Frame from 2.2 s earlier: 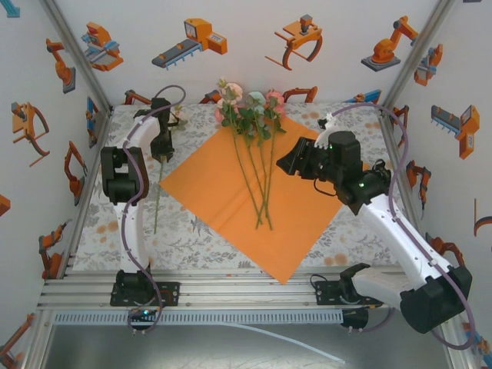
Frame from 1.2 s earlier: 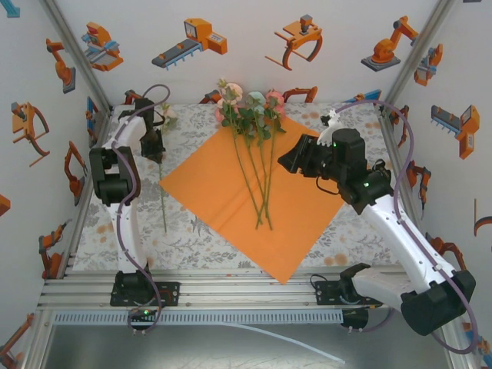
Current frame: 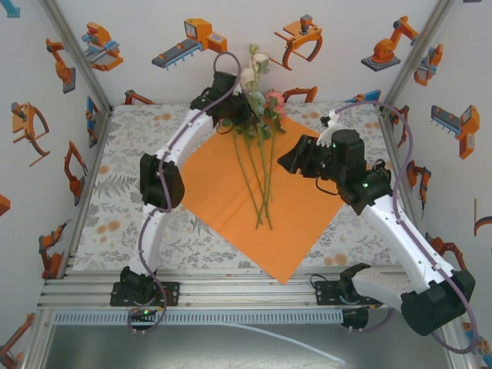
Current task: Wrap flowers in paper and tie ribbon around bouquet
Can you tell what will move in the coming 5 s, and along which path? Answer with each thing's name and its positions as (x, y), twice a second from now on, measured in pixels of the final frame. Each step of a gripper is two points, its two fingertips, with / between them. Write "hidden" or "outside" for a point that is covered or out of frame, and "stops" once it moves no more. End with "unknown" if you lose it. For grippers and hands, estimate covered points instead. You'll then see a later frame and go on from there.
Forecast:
white flower stem: (259, 105) (258, 117) (257, 129) stops
robot's left gripper: (253, 110)/(254, 109) (248, 131)/(249, 131) (249, 127)/(254, 125) (234, 117)/(244, 113) (200, 181)/(222, 172) (194, 192)/(217, 182) (194, 194)/(218, 188) (206, 198)/(226, 204) (236, 213)/(248, 237) (254, 222)/(262, 251) (257, 229)/(260, 249)
robot's right gripper: (286, 147)/(298, 149) (288, 148)/(300, 150) (290, 148)/(302, 150) (306, 170)/(319, 177) (308, 220)/(327, 235) (307, 234)/(322, 250) (299, 225)/(311, 239) (303, 228)/(303, 229) (298, 215)/(298, 215) stops

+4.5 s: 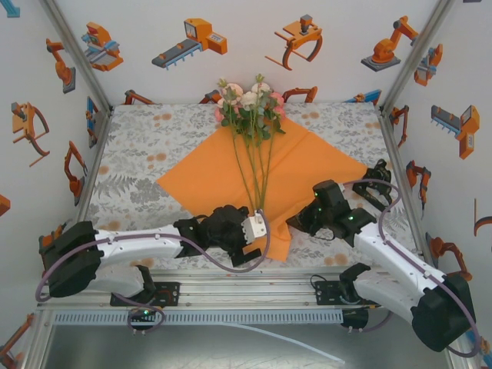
orange wrapping paper: (262, 184) (262, 182) (262, 180) (262, 177) (263, 176) stops
robot's left gripper: (254, 222)/(262, 251) (257, 229)/(260, 249) (260, 235)/(261, 238) (257, 223)/(257, 223) (258, 215)/(258, 215) (257, 202)/(264, 212) (246, 203)/(256, 212) (244, 197)/(258, 207) (249, 196)/(265, 207) (257, 203)/(265, 208) (262, 203)/(262, 203)
robot's right gripper: (298, 214)/(298, 214) (298, 212)/(298, 212) (300, 202)/(311, 215) (295, 203)/(314, 195) (279, 217)/(288, 202) (281, 203)/(283, 200) (278, 194)/(286, 188) (280, 186)/(284, 183) (282, 179)/(283, 179) (286, 176)/(286, 176) (287, 168)/(287, 168)

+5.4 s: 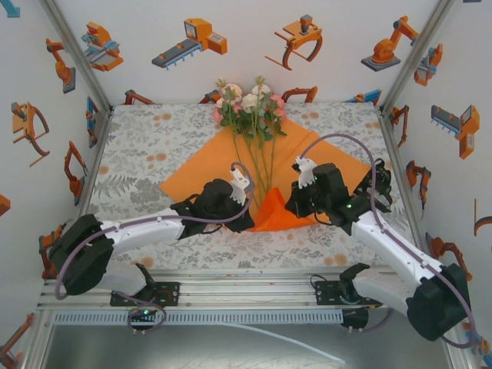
robot's left gripper: (256, 212)/(256, 212) (246, 211)/(246, 211) (244, 200)/(244, 200) (240, 197)/(240, 197) (229, 201)/(235, 203) (233, 195)/(245, 201) (255, 214)/(263, 220) (253, 205)/(261, 210) (249, 199)/(257, 203) (245, 193)/(256, 197) (246, 202)/(255, 207)
robot's right gripper: (285, 195)/(285, 195) (282, 190)/(282, 190) (275, 177)/(284, 174) (274, 194)/(283, 194) (274, 205)/(284, 204) (272, 199)/(282, 198) (272, 190)/(283, 189) (275, 207)/(284, 206) (267, 211)/(273, 211) (271, 209)/(279, 209) (280, 209)/(289, 209)

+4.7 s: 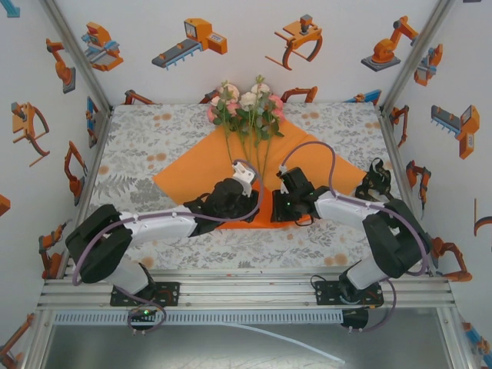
robot's left gripper: (250, 193)/(260, 198) (242, 200)/(252, 204) (243, 198)/(252, 202) (241, 193)/(252, 197) (237, 198)/(250, 205) (242, 207)/(254, 214) (241, 203)/(251, 207) (232, 204)/(242, 207) (221, 202)/(232, 204) (218, 201)/(229, 203) (184, 194)/(199, 189)
robot's right gripper: (272, 208)/(279, 208) (293, 209)/(302, 210) (297, 204)/(307, 206) (257, 195)/(266, 195) (262, 192)/(271, 192) (260, 188)/(270, 188) (262, 183)/(272, 183) (291, 205)/(302, 205) (293, 190)/(304, 190) (245, 201)/(255, 198) (244, 198)/(253, 194)

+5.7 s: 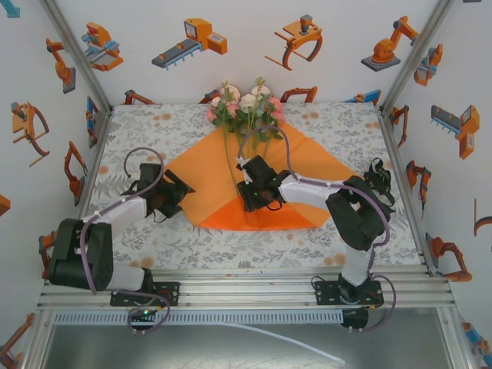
robot's left gripper: (171, 200)/(182, 185) (179, 189)/(188, 176) (177, 200)/(184, 190) (180, 194)/(185, 191) (190, 188)/(193, 187) (196, 188)/(199, 187) (194, 188)/(196, 186) (203, 176)/(206, 174) (152, 204)/(162, 193) (135, 177)/(147, 165) (149, 168)/(160, 158)
robot's right gripper: (243, 198)/(252, 194) (243, 197)/(252, 193) (244, 198)/(254, 194) (245, 198)/(254, 193) (244, 198)/(254, 193) (230, 204)/(246, 195) (230, 200)/(247, 192) (226, 201)/(243, 193) (226, 202)/(243, 193) (228, 204)/(244, 195) (229, 206)/(246, 196)

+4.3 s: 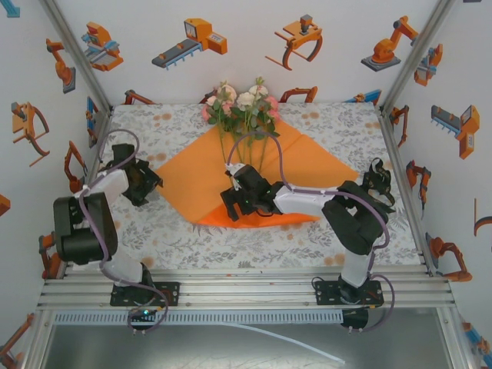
orange wrapping paper: (254, 175) (254, 176) (254, 176) (256, 175) (258, 175) (260, 174) (265, 173) (266, 173) (268, 176) (273, 174) (280, 170)
robot's left gripper: (138, 193)/(149, 180) (147, 165)/(156, 155) (139, 176)/(154, 167) (168, 176)/(176, 165) (182, 193)/(193, 184) (193, 199)/(195, 196) (205, 181)/(205, 181) (213, 181)/(213, 181) (217, 181)/(217, 181) (236, 173)/(236, 173) (242, 165)/(247, 162)
robot's right gripper: (227, 203)/(243, 195) (229, 206)/(246, 196) (229, 206)/(246, 196) (229, 206)/(246, 196) (228, 205)/(245, 196) (227, 203)/(244, 195) (225, 203)/(243, 194) (224, 204)/(241, 196) (237, 202)/(253, 195) (226, 202)/(239, 196) (240, 196)/(244, 195)

